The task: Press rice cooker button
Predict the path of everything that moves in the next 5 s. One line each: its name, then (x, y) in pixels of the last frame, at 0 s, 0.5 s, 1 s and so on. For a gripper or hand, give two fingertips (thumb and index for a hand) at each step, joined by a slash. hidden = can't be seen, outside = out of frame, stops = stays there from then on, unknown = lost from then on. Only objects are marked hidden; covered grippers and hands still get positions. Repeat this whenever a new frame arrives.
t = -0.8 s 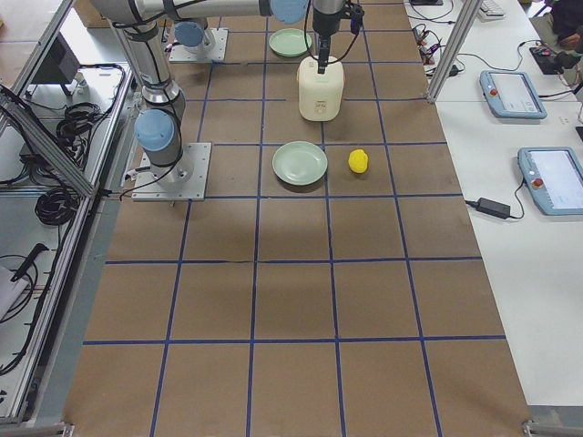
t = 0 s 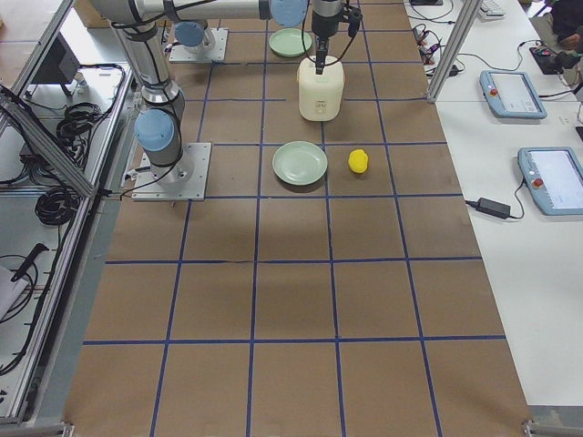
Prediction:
cream rice cooker: (321, 88) (321, 88) (321, 88) (321, 88) (321, 88) (321, 88) (321, 86) (321, 84) (321, 81) (321, 77) (322, 76)
black robot gripper: (318, 74)/(321, 74) (321, 70)/(323, 70) (322, 71)/(323, 71) (322, 72)/(323, 72) (323, 75)/(325, 75) (324, 78)/(327, 78) (326, 73)/(328, 73) (328, 64)/(330, 64) (330, 57)/(331, 57) (324, 61)/(325, 61) (320, 63)/(322, 63)
bystander's hand: outside outside outside outside outside outside outside outside (543, 8)/(537, 13) (515, 5)/(509, 7) (505, 4)/(499, 6)

